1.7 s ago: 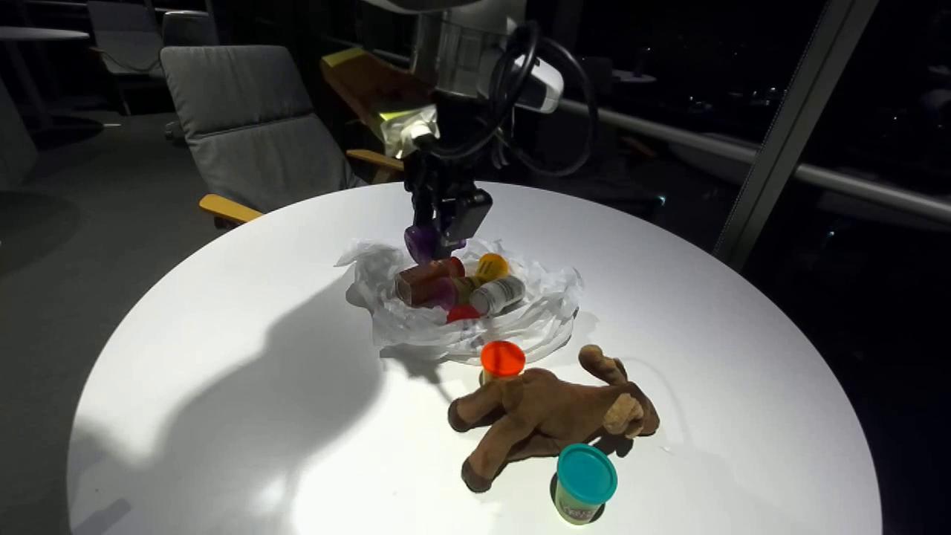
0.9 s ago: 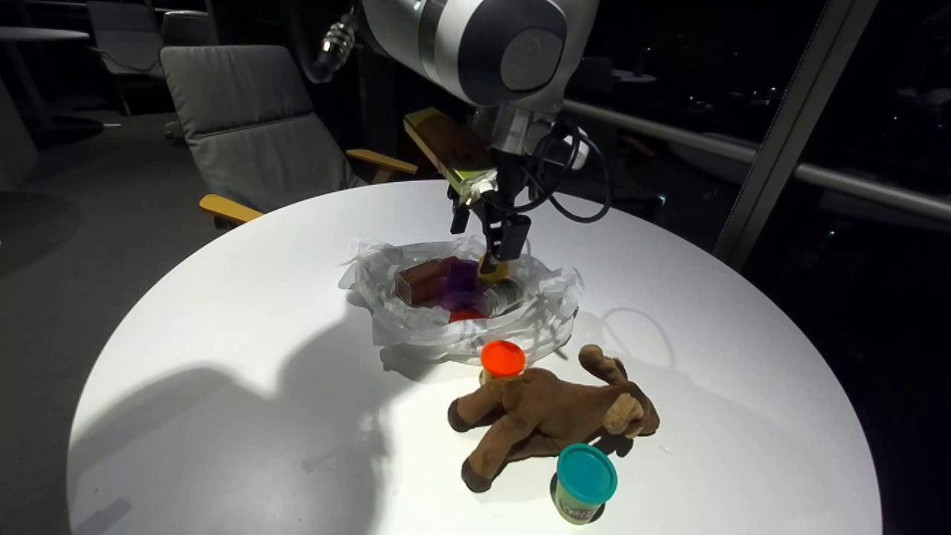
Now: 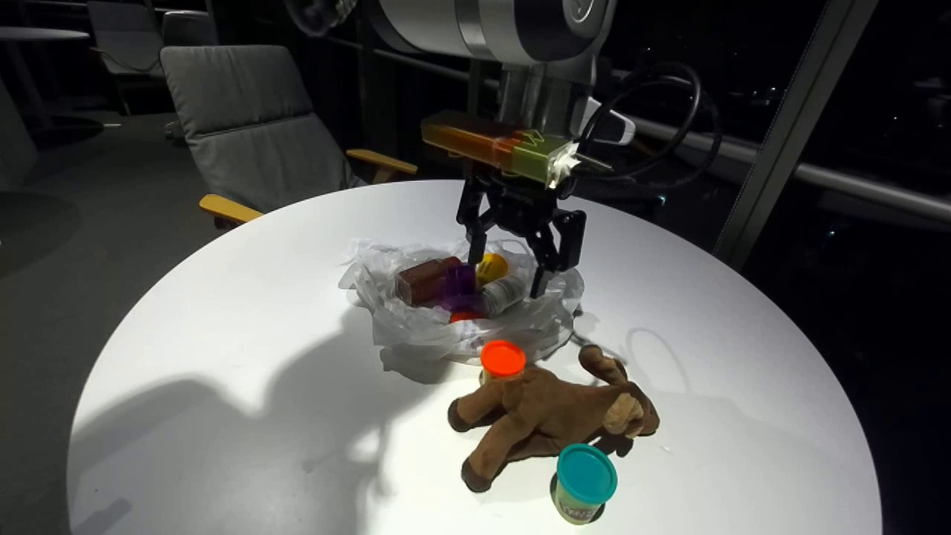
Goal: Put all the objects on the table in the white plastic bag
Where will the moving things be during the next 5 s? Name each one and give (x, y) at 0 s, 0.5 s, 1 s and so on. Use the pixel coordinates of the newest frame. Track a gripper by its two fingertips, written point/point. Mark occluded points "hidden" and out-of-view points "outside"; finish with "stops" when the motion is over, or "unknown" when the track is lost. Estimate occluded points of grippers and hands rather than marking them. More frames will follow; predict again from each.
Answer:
dough tub with orange lid: (502, 370) (502, 370) (502, 370) (502, 370) (502, 370) (503, 336) (502, 288) (491, 240) (498, 273) (505, 304) (508, 318)
gripper: (537, 297)/(478, 267) (549, 333)/(480, 309) (529, 367)/(460, 342) (531, 366)/(462, 342) (527, 384)/(467, 362) (520, 381)/(481, 367) (524, 296)/(484, 285) (509, 254)/(474, 242) (517, 295)/(486, 283) (524, 313)/(487, 300) (560, 283)/(501, 262)

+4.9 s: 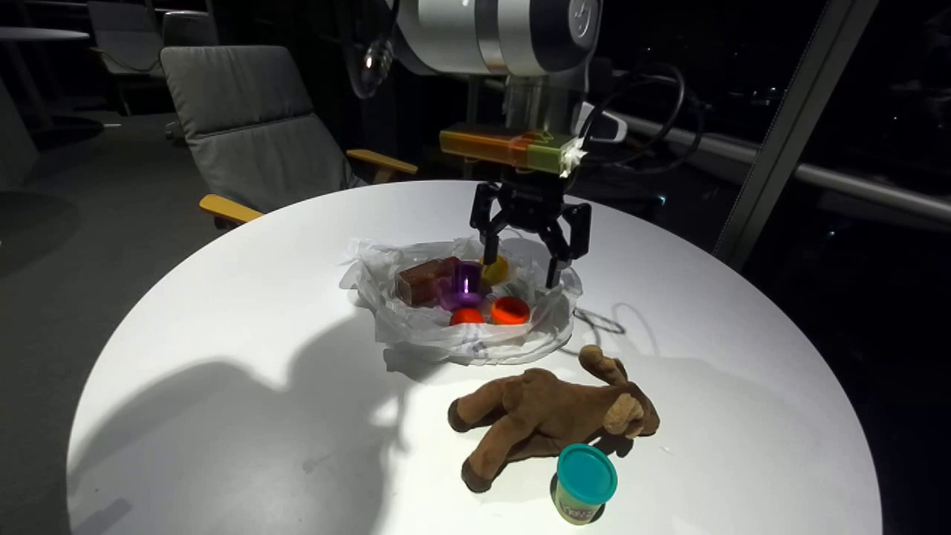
brown plush animal: (553, 415) (553, 415) (553, 415) (553, 415) (553, 418) (554, 421) (565, 418) (570, 378) (564, 275) (524, 142) (427, 138)
gripper: (552, 287)/(494, 267) (570, 328)/(509, 281) (539, 374)/(502, 300) (538, 386)/(501, 317) (502, 436)/(469, 373) (517, 454)/(479, 397) (516, 443)/(494, 413) (529, 410)/(522, 402) (566, 289)/(558, 284) (529, 103)/(519, 103) (413, 166)/(406, 162)

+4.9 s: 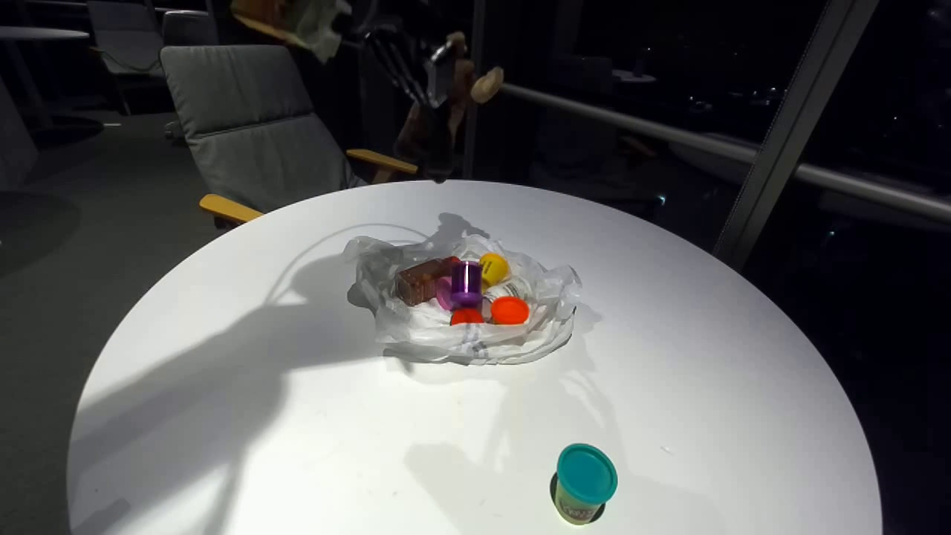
brown plush animal: (441, 114) (386, 205) (428, 211) (436, 247) (437, 262) (440, 270) stops
gripper: (440, 122)/(432, 119) (362, 235)/(355, 230) (429, 216)/(422, 211) (420, 249)/(414, 243) (432, 288)/(426, 281) (467, 262)/(438, 232) (517, 310)/(474, 251) (576, 460)/(531, 372) (580, 462)/(538, 385) (583, 491)/(544, 411) (583, 517)/(546, 433)

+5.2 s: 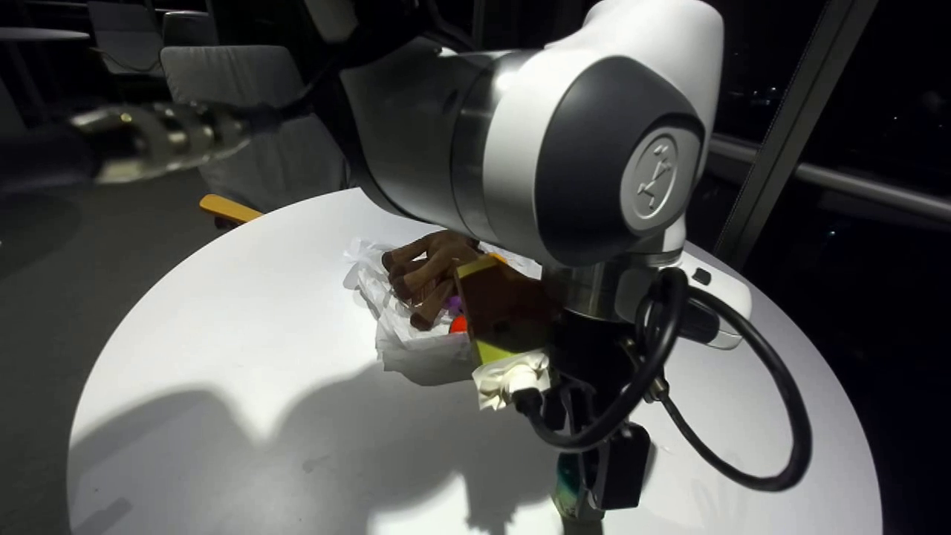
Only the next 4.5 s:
purple plastic cup: (467, 293) (467, 293) (467, 293) (467, 293) (467, 293) (465, 295) (447, 308) (437, 315) stops
dough tub with teal lid: (582, 483) (584, 473) (581, 394) (519, 243) (493, 241) (502, 268) (479, 280) (466, 287) stops
gripper: (589, 516)/(552, 433) (594, 502)/(573, 455) (593, 421)/(571, 382) (527, 250)/(509, 226) (502, 249)/(487, 228) (513, 270)/(497, 250) (481, 294)/(456, 268) (480, 257)/(451, 228) (382, 144)/(352, 110) outside

